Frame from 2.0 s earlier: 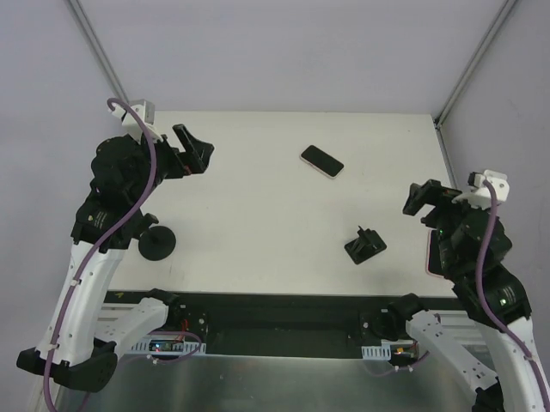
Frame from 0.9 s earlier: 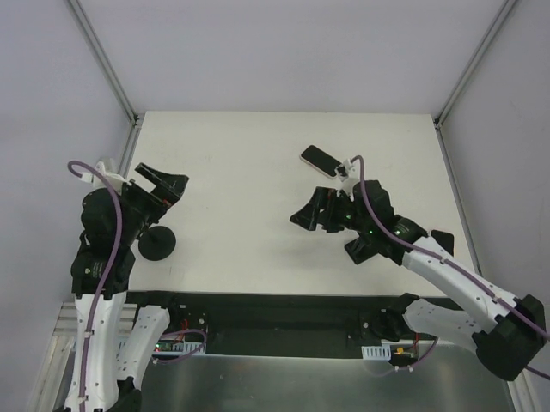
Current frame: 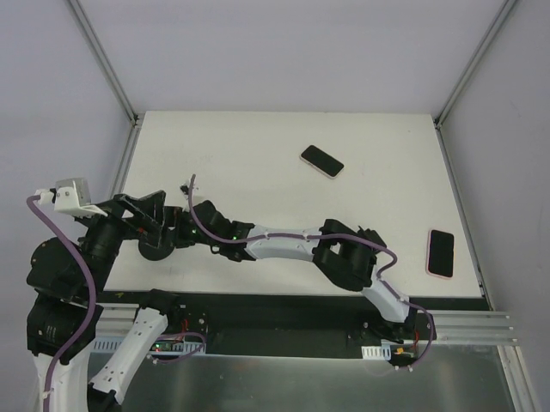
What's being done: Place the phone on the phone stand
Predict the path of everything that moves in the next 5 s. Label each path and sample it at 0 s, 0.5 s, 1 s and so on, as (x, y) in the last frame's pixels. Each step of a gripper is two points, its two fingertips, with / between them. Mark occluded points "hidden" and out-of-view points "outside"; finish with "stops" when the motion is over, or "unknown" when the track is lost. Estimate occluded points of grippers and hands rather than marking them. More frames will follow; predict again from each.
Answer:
black round-base phone stand: (154, 238) (155, 238) (179, 235) (252, 221) stops
robot's left gripper: (129, 193)/(163, 190) (135, 200)/(169, 200) (136, 202)/(171, 201) (160, 200)/(193, 199) (197, 208)/(224, 206) (202, 212)/(228, 209) (201, 212)/(227, 210) (204, 215)/(229, 214) (206, 214)/(231, 213) (211, 211)/(235, 210) (212, 210)/(236, 209)
robot's right gripper: (143, 237)/(165, 235) (136, 221)/(148, 223) (172, 219)/(179, 221) (250, 207)/(257, 210) (244, 202)/(247, 208) (250, 206)/(261, 218) (324, 180)/(353, 182) (344, 152)/(369, 158) (325, 156)/(345, 165) (326, 153)/(347, 158) (319, 164)/(341, 165)

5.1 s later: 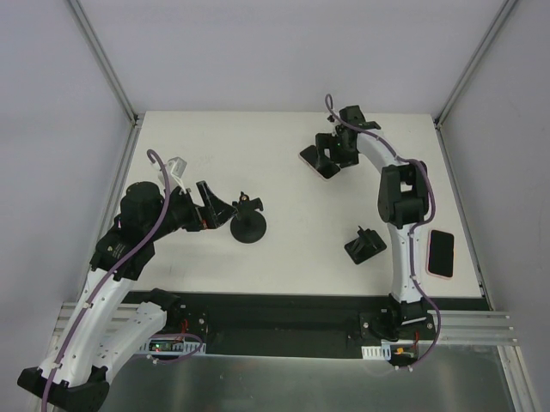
black phone with cream case: (320, 162) (318, 163) (318, 166) (315, 172) (304, 178) (287, 186) (279, 190) (279, 190) (279, 190) (281, 191) (298, 201)
robot's left gripper: (213, 210)/(236, 209) (215, 212)/(238, 212) (215, 212)/(238, 211) (220, 209)/(241, 211) (238, 196)/(255, 205) (256, 193)/(274, 209) (223, 199)/(245, 216) (231, 205)/(252, 221) stops
robot's right gripper: (317, 168)/(340, 167) (314, 180)/(338, 172) (317, 182)/(335, 176) (312, 185)/(328, 190) (305, 173)/(311, 186) (299, 165)/(305, 175) (281, 179)/(307, 177) (271, 187)/(295, 179) (270, 194)/(293, 185) (272, 194)/(294, 185) (290, 205)/(309, 199)

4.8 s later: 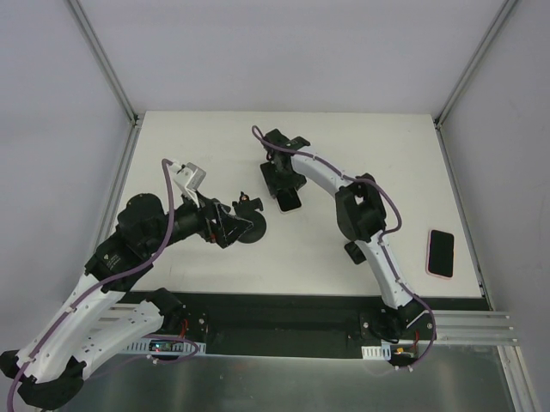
black phone with cream case: (285, 192) (324, 220) (313, 199) (325, 184) (338, 183) (340, 193) (334, 201) (313, 217) (287, 252) (281, 257) (287, 239)
robot's left gripper: (232, 208)/(252, 222) (240, 211)/(260, 223) (262, 219)/(277, 230) (284, 199)/(305, 214) (309, 194)/(326, 207) (338, 189)/(352, 201) (343, 194)/(344, 196) (300, 202)/(302, 203) (283, 249)/(283, 251) (278, 253)/(278, 255) (285, 215)/(289, 224)
robot's right gripper: (279, 196)/(297, 190) (314, 218)/(335, 218) (301, 186)/(311, 201) (320, 168)/(317, 184) (338, 173)/(333, 190) (347, 181)/(340, 198) (349, 189)/(346, 208) (337, 227)/(356, 222) (304, 261)/(307, 246) (287, 263)/(287, 261) (288, 246)/(289, 244)

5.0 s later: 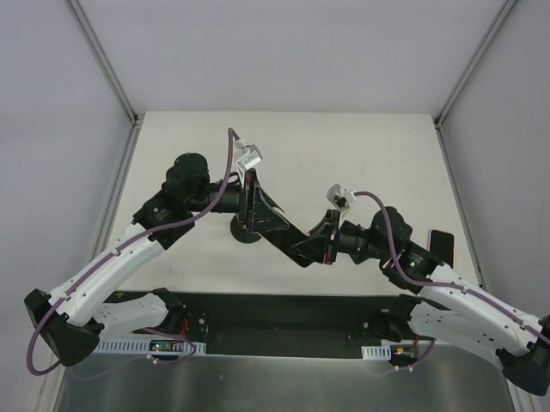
black phone with cream case: (288, 238) (313, 232) (323, 231) (321, 228) (309, 225) (296, 225) (245, 227) (203, 231) (208, 240) (211, 246) (225, 241)
robot's left gripper: (286, 214)/(289, 224) (313, 222)/(312, 227) (325, 220)/(325, 221) (326, 215)/(326, 217) (311, 211)/(311, 219) (303, 213)/(303, 214) (233, 211)/(235, 213) (200, 221)/(202, 223) (209, 228)/(211, 229) (212, 234)/(214, 235) (212, 240)/(213, 241)
robot's right gripper: (289, 246)/(290, 244) (310, 240)/(310, 238) (319, 240)/(319, 238) (317, 235)/(317, 233) (304, 231)/(304, 230) (297, 234)/(298, 228) (289, 232)/(311, 226) (258, 219)/(280, 210) (256, 212)/(269, 205) (258, 208)/(267, 201) (259, 204)/(261, 202)

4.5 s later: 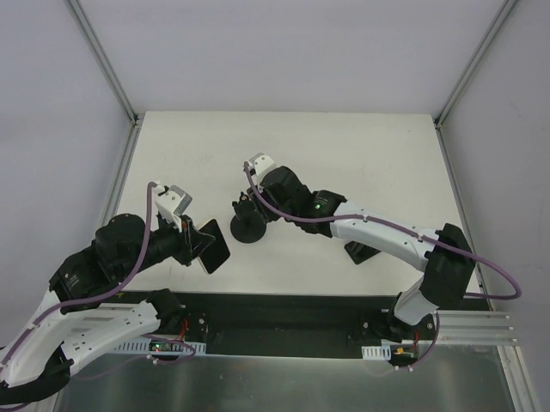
black phone with cream case: (211, 246) (226, 241) (240, 235) (258, 230) (276, 224) (279, 220) (279, 220) (279, 219) (279, 221) (278, 221) (267, 213)
black round-base phone stand: (248, 221) (248, 223) (248, 224) (252, 230) (256, 236) (257, 236) (257, 236) (258, 237) (258, 238) (259, 239) (254, 228)
robot's left gripper: (212, 234)/(214, 236) (212, 240)/(213, 241) (232, 227)/(234, 229) (280, 222)/(281, 224) (285, 215)/(286, 217) (286, 211)/(286, 214) (284, 210)/(284, 213) (285, 211)/(285, 213) (285, 214)/(285, 216) (285, 214)/(284, 216) (262, 211)/(264, 213)
robot's right gripper: (257, 207)/(266, 200) (259, 204)/(260, 202) (259, 205)/(259, 204) (268, 207)/(268, 206) (269, 212)/(269, 212) (269, 212)/(269, 212) (269, 212)/(269, 212) (270, 213)/(270, 213) (269, 215)/(269, 215) (271, 217)/(271, 216) (273, 210)/(273, 209)

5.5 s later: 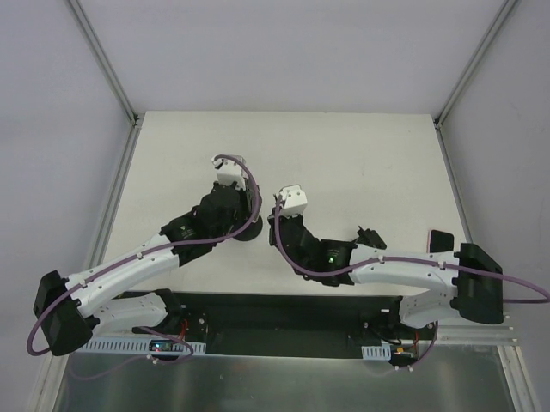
black phone with cream case: (252, 203) (249, 212) (266, 242) (267, 239) (266, 237) (265, 236) (264, 235) (260, 233) (250, 226) stops
black round-base phone stand: (246, 218) (244, 222) (265, 248) (266, 247) (265, 246) (264, 245) (264, 245) (262, 244) (258, 241) stops
robot's left gripper: (245, 191)/(248, 192) (249, 203)/(251, 205) (271, 237)/(272, 239) (271, 231)/(272, 233) (271, 229)/(272, 231) (262, 220)/(274, 239) (236, 228)/(254, 241) (233, 238)/(251, 244) (224, 230)/(249, 236) (238, 217)/(264, 236) (237, 212)/(265, 228)
robot's right gripper: (272, 214)/(272, 214) (280, 207)/(298, 198) (272, 249)/(275, 234) (268, 242)/(272, 234) (268, 240)/(273, 234) (269, 244)/(281, 229) (267, 240)/(280, 223) (258, 239)/(265, 230) (247, 240)/(265, 224) (263, 246)/(282, 225) (266, 243)/(285, 223)

